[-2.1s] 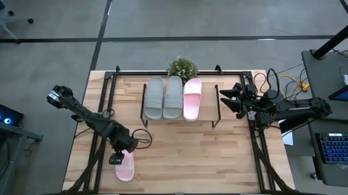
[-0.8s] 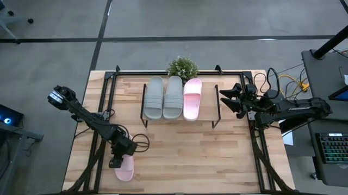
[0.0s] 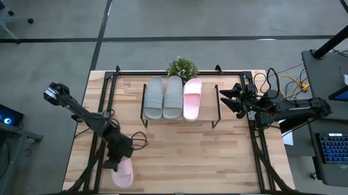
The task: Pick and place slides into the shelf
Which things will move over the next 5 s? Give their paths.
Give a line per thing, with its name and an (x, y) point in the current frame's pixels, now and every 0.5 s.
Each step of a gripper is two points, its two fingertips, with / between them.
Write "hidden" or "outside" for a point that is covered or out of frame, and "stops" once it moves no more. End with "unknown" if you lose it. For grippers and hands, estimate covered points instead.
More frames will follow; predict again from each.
pink slide sandal: (123, 167) (142, 150) (153, 122) (158, 98) (163, 82) (170, 73) (177, 74) (180, 76) stops
robot's left gripper: (116, 172)/(116, 172) (141, 159)/(141, 159) (156, 135)/(156, 135) (164, 101)/(164, 101) (173, 88)/(173, 88) (172, 75)/(172, 75) (179, 76)/(179, 76) (183, 81)/(183, 81) (184, 83)/(184, 83) (186, 87)/(186, 87) (186, 89)/(186, 89)
robot's right gripper: (220, 98)/(219, 92) (221, 98)/(219, 92) (221, 98)/(219, 93) (222, 95)/(221, 89) (211, 95)/(213, 87) (201, 96)/(206, 87) (191, 102)/(196, 91) (193, 97)/(198, 87) (193, 102)/(197, 90) (192, 98)/(196, 87) (187, 93)/(192, 82)

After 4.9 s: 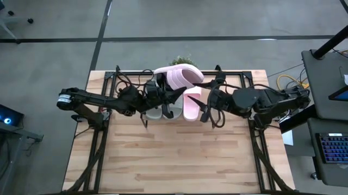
pink slide sandal: (179, 76) (180, 78) (180, 78) (181, 77) (191, 74) (203, 70) (215, 66) (214, 75) (211, 86) (208, 95) (210, 93)
robot's left gripper: (186, 88)/(186, 88) (187, 91)/(187, 91) (186, 90)/(186, 90) (185, 88)/(186, 90) (185, 87)/(187, 95) (184, 85)/(186, 94) (166, 80)/(169, 90) (158, 81)/(159, 91) (162, 86)/(163, 95) stops
robot's right gripper: (188, 93)/(192, 83) (188, 89)/(190, 85) (190, 85)/(190, 85) (192, 83)/(192, 83) (197, 78)/(197, 78) (212, 68)/(212, 68) (226, 70)/(226, 70) (228, 83)/(228, 83) (221, 89)/(221, 89) (217, 87)/(217, 87) (215, 85)/(215, 85)

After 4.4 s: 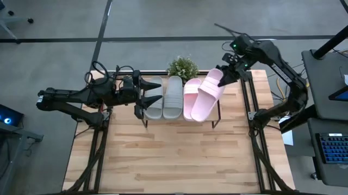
pink slide sandal: (208, 95) (209, 93) (211, 91) (213, 89) (215, 93) (214, 96) (214, 96) (214, 97) (212, 99) (209, 96) (207, 94)
robot's left gripper: (161, 86)/(162, 95) (161, 86)/(162, 96) (164, 88)/(165, 98) (168, 91)/(169, 100) (175, 96)/(175, 106) (194, 91)/(196, 100) (208, 91)/(208, 99) (207, 86)/(207, 93) (208, 85)/(208, 91) (208, 88)/(208, 88) (202, 86)/(202, 86)
robot's right gripper: (218, 86)/(218, 86) (215, 85)/(215, 85) (215, 85)/(215, 85) (220, 83)/(220, 83) (223, 88)/(223, 88) (223, 88)/(223, 88) (223, 88)/(223, 88) (224, 90)/(224, 90) (224, 93)/(224, 93) (223, 93)/(223, 93) (219, 74)/(219, 72)

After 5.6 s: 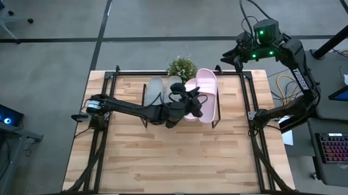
pink slide sandal: (206, 95) (219, 100) (217, 101) (215, 102) (211, 101) (207, 100) stops
robot's left gripper: (198, 87)/(198, 87) (210, 92)/(210, 92) (209, 94)/(209, 94) (208, 92)/(208, 92) (205, 92)/(205, 92) (200, 90)/(200, 90) (197, 89)/(197, 89) (196, 91)/(197, 92) (201, 94)/(203, 102) (200, 92)/(202, 104) (176, 86)/(175, 99)
robot's right gripper: (220, 59)/(222, 56) (221, 60)/(222, 56) (221, 60)/(222, 56) (221, 60)/(222, 56) (221, 60)/(222, 56) (221, 60)/(222, 56) (221, 60)/(222, 56) (221, 61)/(222, 57) (221, 61)/(222, 57) (222, 64)/(223, 60) (223, 76)/(225, 72)

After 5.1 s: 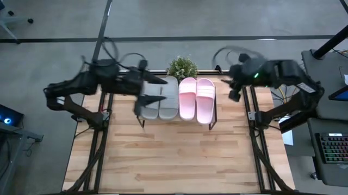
robot's left gripper: (168, 83)/(167, 97) (140, 75)/(138, 89) (132, 76)/(130, 90) (135, 78)/(133, 92) (134, 78)/(133, 92) (134, 78)/(132, 92) (134, 78)/(132, 92) (134, 78)/(132, 92) (135, 79)/(134, 92) (137, 79)/(136, 93) (143, 80)/(141, 94)
robot's right gripper: (222, 79)/(223, 74) (208, 94)/(209, 90) (207, 96)/(208, 92) (204, 101)/(206, 94) (202, 98)/(204, 92) (204, 97)/(206, 93) (204, 95)/(204, 95) (201, 96)/(201, 96) (201, 100)/(201, 100) (208, 99)/(208, 99) (206, 100)/(206, 100)

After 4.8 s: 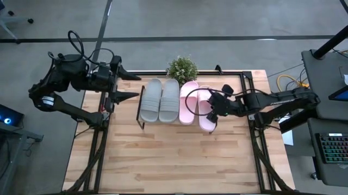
robot's left gripper: (141, 80)/(140, 93) (143, 80)/(141, 94) (142, 80)/(141, 93) (142, 80)/(140, 93) (142, 80)/(141, 93) (142, 81)/(141, 94) (143, 81)/(141, 94) (143, 81)/(141, 94) (143, 81)/(142, 95) (144, 82)/(143, 95) (142, 76)/(142, 83)
robot's right gripper: (207, 100)/(207, 100) (207, 97)/(207, 97) (207, 97)/(207, 97) (206, 100)/(207, 99) (205, 102)/(210, 96) (207, 98)/(207, 98) (209, 96)/(209, 96) (208, 98)/(209, 98) (209, 100)/(211, 95) (219, 95)/(223, 88) (208, 88)/(208, 88)

